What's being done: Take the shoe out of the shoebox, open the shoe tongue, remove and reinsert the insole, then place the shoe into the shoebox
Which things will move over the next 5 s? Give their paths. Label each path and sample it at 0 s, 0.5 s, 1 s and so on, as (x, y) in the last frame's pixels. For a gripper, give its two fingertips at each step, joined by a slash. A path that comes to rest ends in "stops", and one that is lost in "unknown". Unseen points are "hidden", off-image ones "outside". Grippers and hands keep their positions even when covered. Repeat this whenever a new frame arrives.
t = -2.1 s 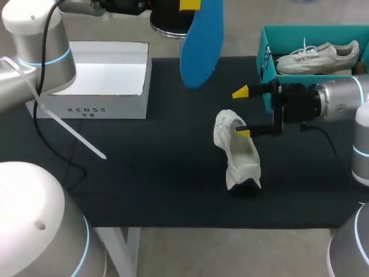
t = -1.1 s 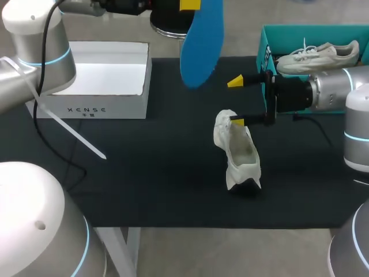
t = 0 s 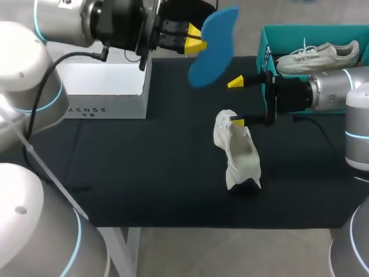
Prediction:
blue and black insole: (214, 47) (204, 84) (198, 116) (204, 134) (212, 130) (222, 126) (228, 118) (234, 109) stops
robot's left gripper: (206, 43)/(206, 44) (190, 94)/(189, 94) (183, 109)/(183, 110) (191, 130)/(190, 131) (204, 132)/(204, 133) (212, 126)/(212, 126) (226, 119)/(225, 119) (229, 112)/(229, 113) (231, 111)/(227, 118) (215, 81)/(203, 113) (186, 58)/(171, 89)
robot's right gripper: (228, 87)/(229, 117) (228, 87)/(229, 117) (228, 87)/(229, 117) (228, 87)/(229, 117) (228, 87)/(229, 117) (228, 87)/(229, 117) (228, 91)/(229, 114) (229, 101)/(229, 103) stops

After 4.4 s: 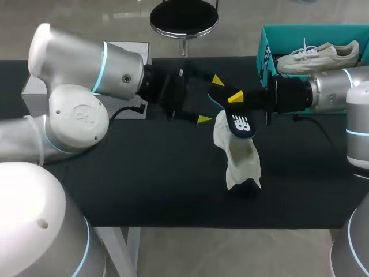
robot's left gripper: (220, 88)/(210, 116) (190, 68)/(175, 99) (201, 41)/(180, 69) (219, 49)/(190, 65) (229, 47)/(196, 54) (219, 50)/(186, 60) (183, 58)/(150, 70) (168, 59)/(137, 76) (158, 42)/(127, 64) (102, 52)/(78, 81) (95, 57)/(79, 94)

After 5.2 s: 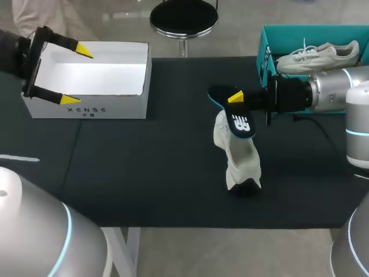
robot's left gripper: (93, 61)/(81, 100) (110, 64)/(107, 104) (136, 72)/(136, 109) (175, 85)/(174, 120) (200, 105)/(198, 139) (225, 95)/(224, 128) (240, 93)/(238, 125) (243, 100)/(243, 114) (242, 103)/(241, 112) (238, 107)/(238, 112) (239, 106)/(239, 108)

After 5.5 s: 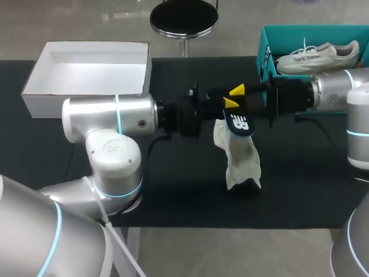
blue and black insole: (233, 111) (226, 109) (209, 102) (197, 89) (186, 84) (188, 84) (184, 104) (178, 147) (203, 169) (229, 161) (245, 157)
robot's left gripper: (238, 107)/(237, 109) (231, 105)/(231, 107) (215, 97)/(215, 98) (203, 86)/(203, 88) (193, 82)/(193, 84) (196, 81)/(195, 83) (188, 101)/(187, 103) (188, 150)/(187, 152) (210, 167)/(209, 169) (237, 160)/(236, 162) (252, 154)/(251, 156)
robot's right gripper: (230, 95)/(230, 110) (256, 102)/(259, 132) (288, 108)/(299, 135) (306, 110)/(319, 136) (332, 115)/(351, 127) (346, 105)/(367, 112) stops

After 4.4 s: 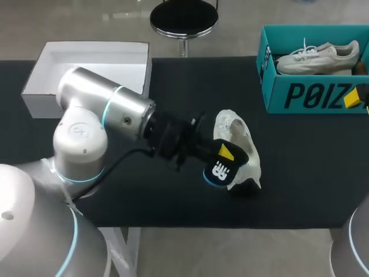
blue and black insole: (225, 162) (245, 157) (247, 155) (247, 155) (246, 157) (246, 165) (247, 172) (247, 170) (245, 165) (245, 162) (243, 158)
robot's left gripper: (232, 162)/(231, 163) (251, 155)/(250, 157) (253, 153)/(252, 155) (253, 153)/(252, 155) (252, 154)/(251, 156) (250, 168)/(249, 170) (253, 170)/(252, 171) (252, 169)/(252, 170) (251, 163)/(251, 164) (251, 160)/(251, 161) (250, 156)/(249, 158)

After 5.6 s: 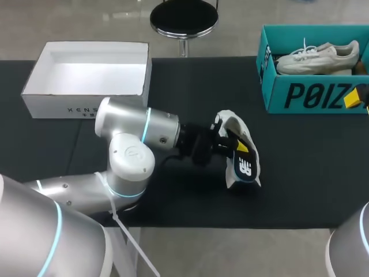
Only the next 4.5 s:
blue and black insole: (242, 154) (242, 154) (243, 155) (247, 157) (251, 158) (250, 161) (247, 152) (247, 151) (252, 154) (257, 158)
robot's left gripper: (247, 152)/(246, 154) (248, 148)/(247, 150) (250, 153)/(249, 154) (252, 159)/(252, 160) (258, 155)/(258, 157) (256, 161)/(256, 162) (250, 148)/(249, 149) (249, 148)/(248, 149) (253, 148)/(252, 150) (269, 153)/(269, 155)

